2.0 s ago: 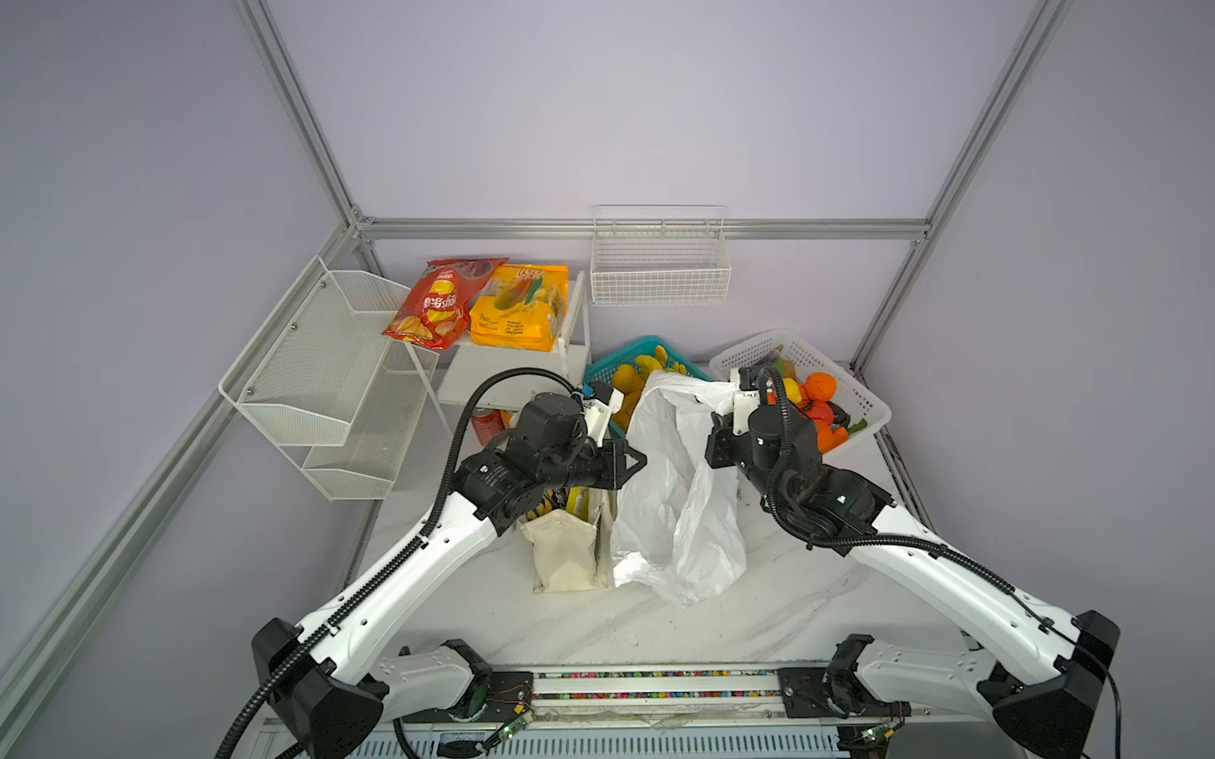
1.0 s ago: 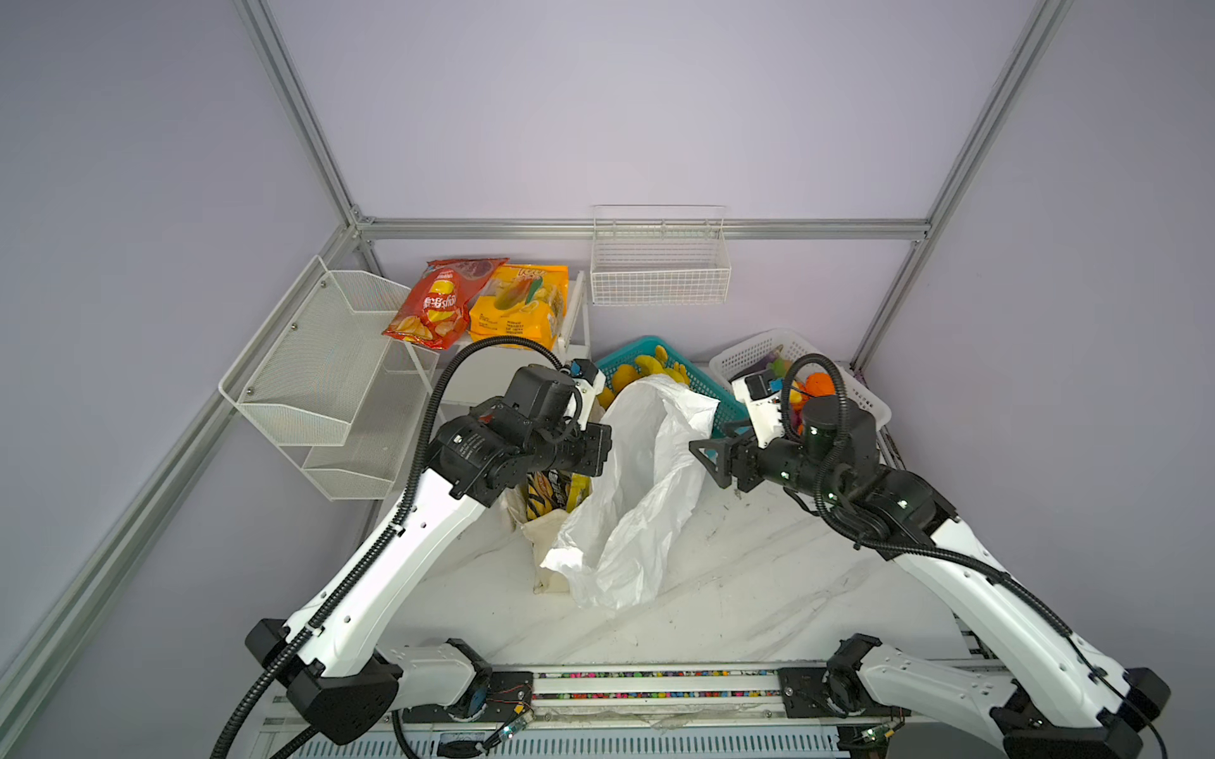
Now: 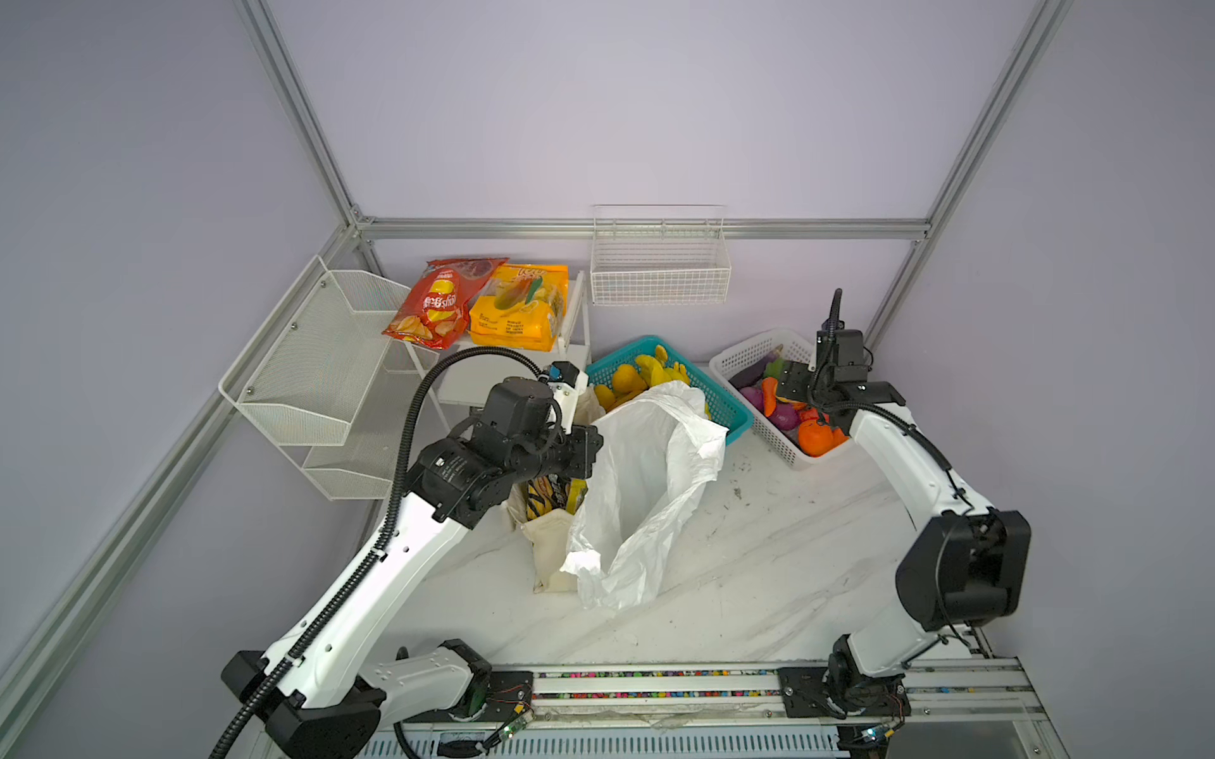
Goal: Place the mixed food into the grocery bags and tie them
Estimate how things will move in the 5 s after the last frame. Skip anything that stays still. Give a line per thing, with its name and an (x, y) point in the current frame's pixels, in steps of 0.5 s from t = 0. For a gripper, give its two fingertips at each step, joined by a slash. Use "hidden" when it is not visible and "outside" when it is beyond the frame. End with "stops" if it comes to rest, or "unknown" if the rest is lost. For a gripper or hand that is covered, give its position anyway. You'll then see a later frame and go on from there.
orange carrot with green leaves: (771, 389) (771, 389) (771, 389) (771, 389) (771, 389) (771, 389) (771, 389) (777, 384) (782, 377) (772, 362) (740, 400)
small yellow fruit: hidden (782, 397) hidden hidden hidden (740, 378) stops
robot's left gripper: (601, 441)/(602, 441) (620, 435)/(622, 436) stops
robot's right gripper: (782, 375)/(821, 382) (774, 381)/(810, 381) (773, 387)/(804, 385) (774, 387)/(799, 386) (759, 374)/(780, 376) (741, 373)/(767, 377) (762, 374)/(784, 378) (762, 389)/(780, 393) (764, 386)/(775, 389) (785, 348)/(797, 351) (744, 386)/(752, 381)

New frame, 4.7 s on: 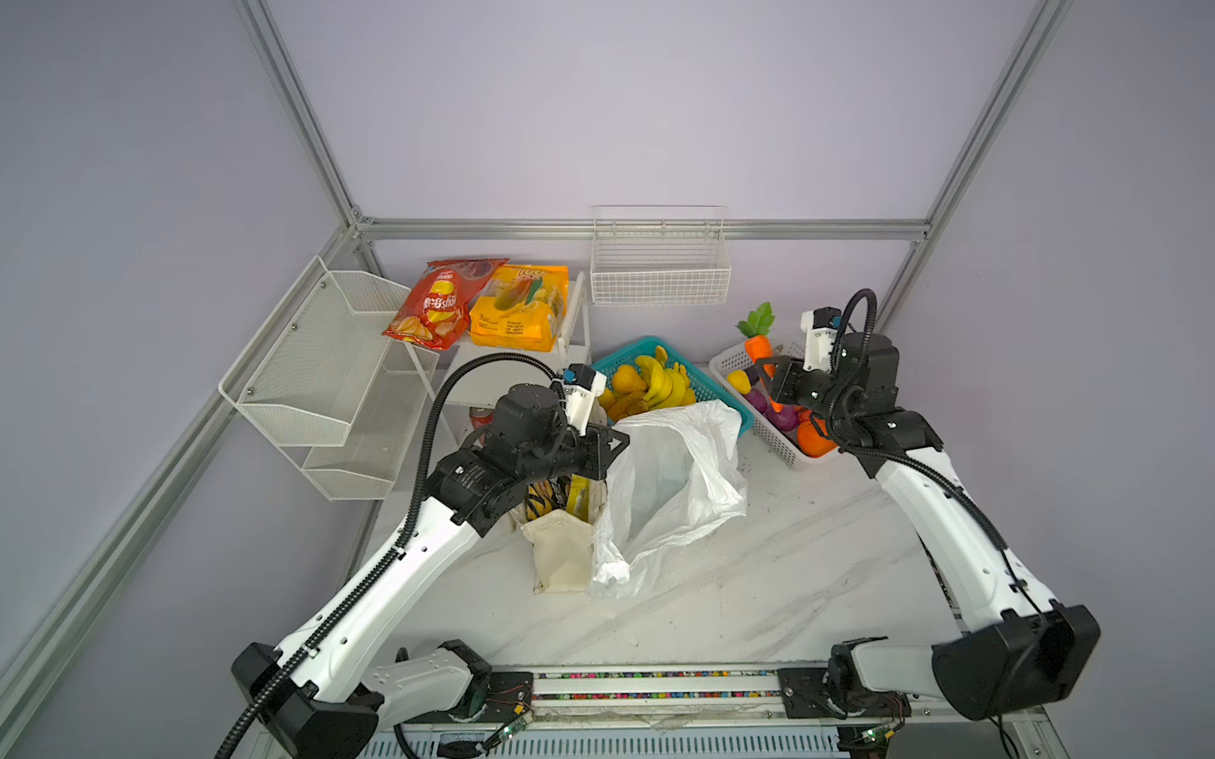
orange carrot with green leaves: (763, 355) (725, 431) (676, 505) (663, 497) (653, 484) (645, 510) (642, 529) stops
robot's right gripper: (759, 361)/(770, 363) (730, 432)/(734, 422) (692, 521)/(694, 509) (669, 511)/(678, 502) (648, 487)/(660, 484) (627, 490)/(652, 486) (651, 478)/(674, 466) (772, 364)/(803, 373) (773, 389)/(806, 398) (767, 407)/(801, 412) (765, 409)/(795, 414)

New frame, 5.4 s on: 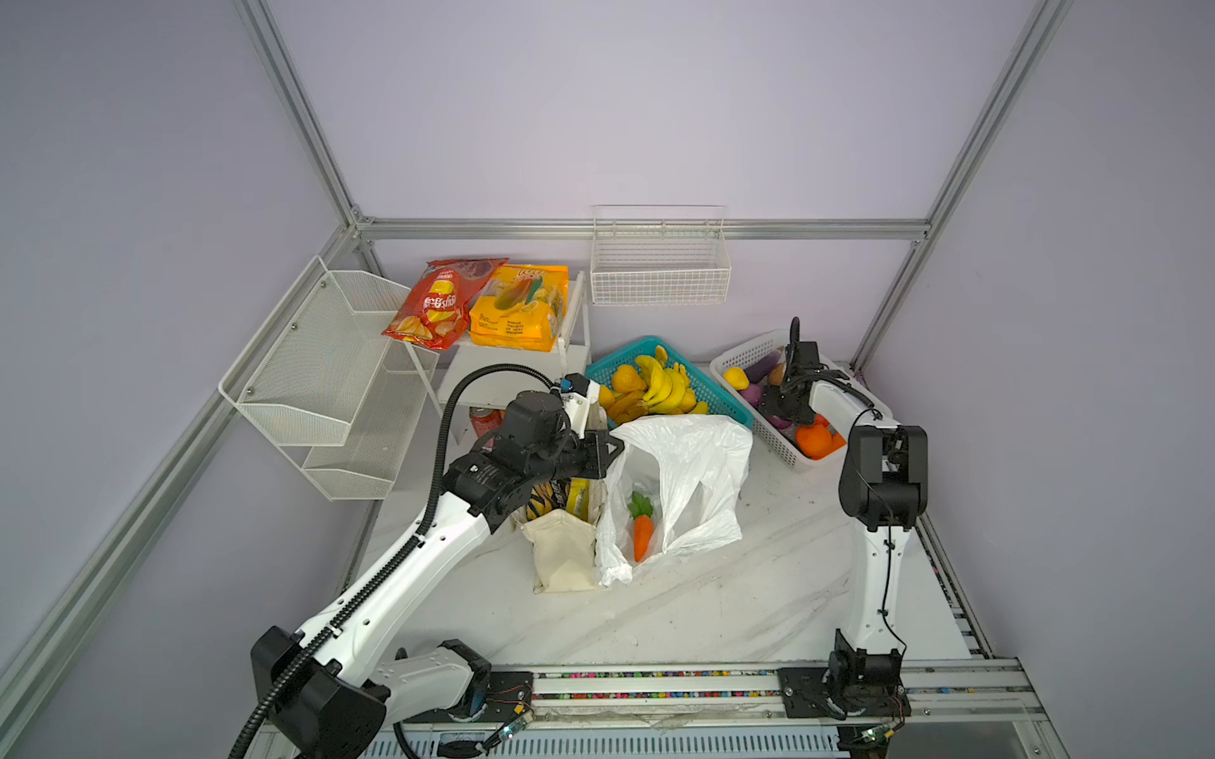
purple onion: (780, 414) (782, 414) (785, 412) (801, 383) (714, 405) (638, 497) (645, 512) (642, 503) stops
robot's right gripper: (763, 409)/(793, 414) (774, 400)/(791, 405) (778, 403)/(795, 408) (801, 361)/(821, 366) (709, 392)/(726, 387) (631, 485)/(645, 473) (632, 495)/(656, 477) (660, 440)/(684, 420) (773, 341)/(798, 351) (758, 352)/(778, 362) (759, 349)/(777, 359)

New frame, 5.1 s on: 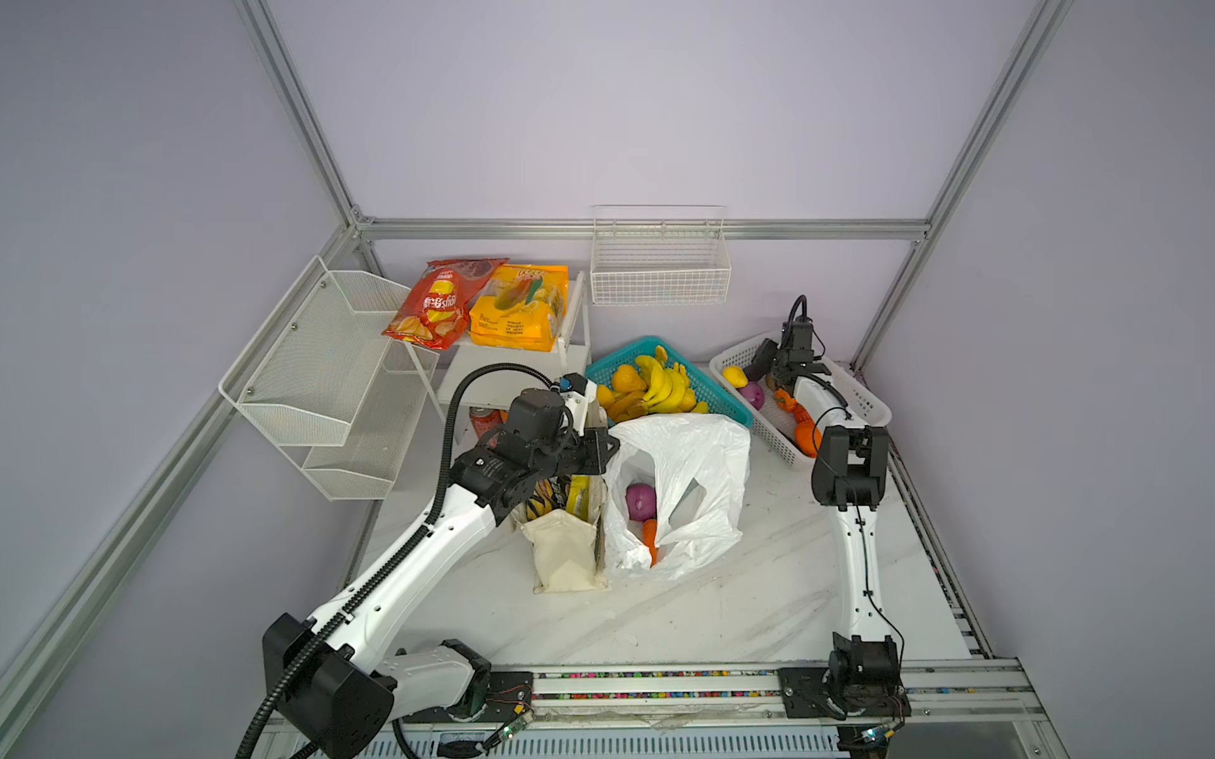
dark purple eggplant: (761, 366) (759, 362) (762, 361) (777, 352) (794, 336) (777, 344) (677, 451) (652, 499) stops
small yellow fruit: (735, 378) (733, 376) (736, 378) (756, 393) (782, 417) (782, 417) hidden (782, 417) stops
robot's right gripper: (759, 347)/(777, 357) (756, 345)/(768, 353) (761, 345)/(768, 351) (787, 325)/(794, 332) (820, 320)/(829, 328) (812, 312)/(821, 312) (658, 424)/(667, 414) (643, 476)/(654, 463) (632, 489)/(653, 466) (675, 497)/(695, 480) (660, 517)/(680, 505)

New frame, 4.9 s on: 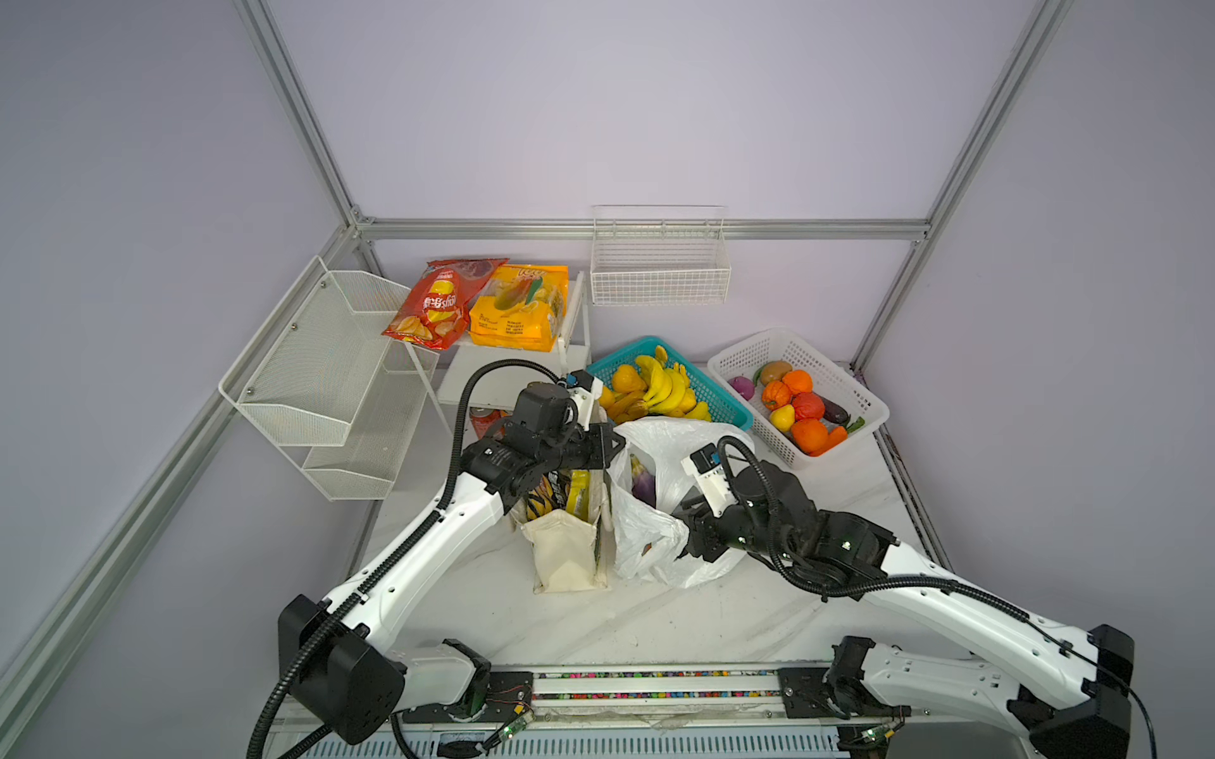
white plastic bag: (680, 503) (680, 503) (678, 498) (674, 489) (676, 488) (688, 486) (701, 481) (693, 484) stops
dark purple eggplant: (647, 493) (647, 493) (650, 496) (655, 503) (657, 505) (663, 505) (680, 499) hidden hidden hidden hidden
robot's left gripper: (623, 442)/(625, 442) (623, 442)/(625, 442) (605, 437)/(632, 437) (563, 420)/(602, 449) (632, 498)/(650, 568) (666, 520)/(671, 544) (634, 443)/(636, 444) (638, 404)/(639, 404) stops
robot's right gripper: (663, 520)/(682, 506) (642, 504)/(665, 497) (674, 447)/(675, 447) (692, 408)/(692, 408) (687, 408)/(688, 408) (691, 409)/(691, 409) (755, 394)/(756, 394) (753, 422)/(758, 423) (752, 416)/(785, 414) (706, 450)/(742, 439) (725, 435)/(753, 425)

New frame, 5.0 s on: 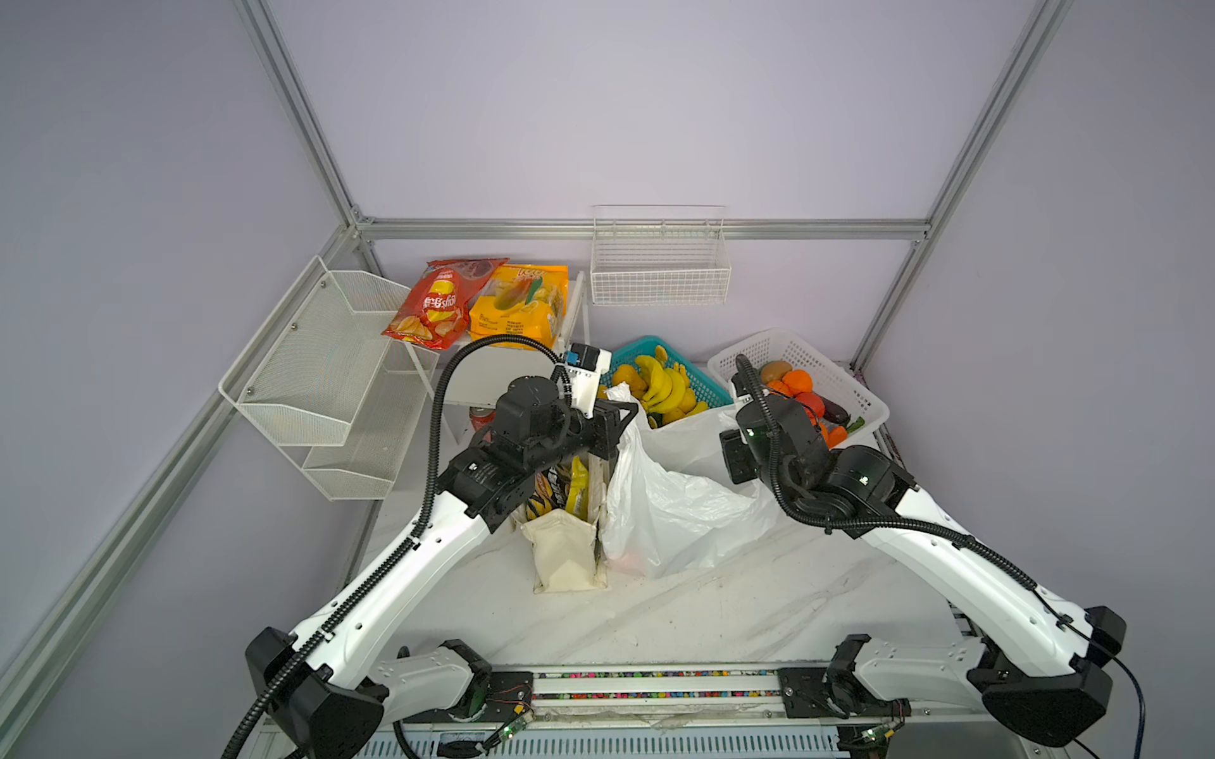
white plastic bag: (691, 486) (704, 472) (716, 474) (716, 476) (714, 476) (706, 478) (704, 481) (705, 482) (706, 482) (705, 483) (699, 490)
robot's left gripper: (635, 407)/(637, 408) (648, 406)/(650, 407) (650, 413)/(651, 414) (650, 414)/(651, 414) (650, 415)/(651, 415) (648, 415)/(649, 416) (633, 407)/(655, 422) (661, 425)/(662, 426) (663, 418)/(664, 419) (659, 428)/(660, 428) (659, 428)/(661, 428)
robot's right gripper: (725, 435)/(753, 425) (804, 389)/(813, 389) (780, 374)/(843, 366) (667, 442)/(708, 402) (628, 464)/(658, 419) (636, 466)/(650, 447) (652, 472)/(656, 466) (650, 483)/(663, 460) (633, 452)/(666, 431) (650, 475)/(680, 462) (641, 446)/(666, 411)

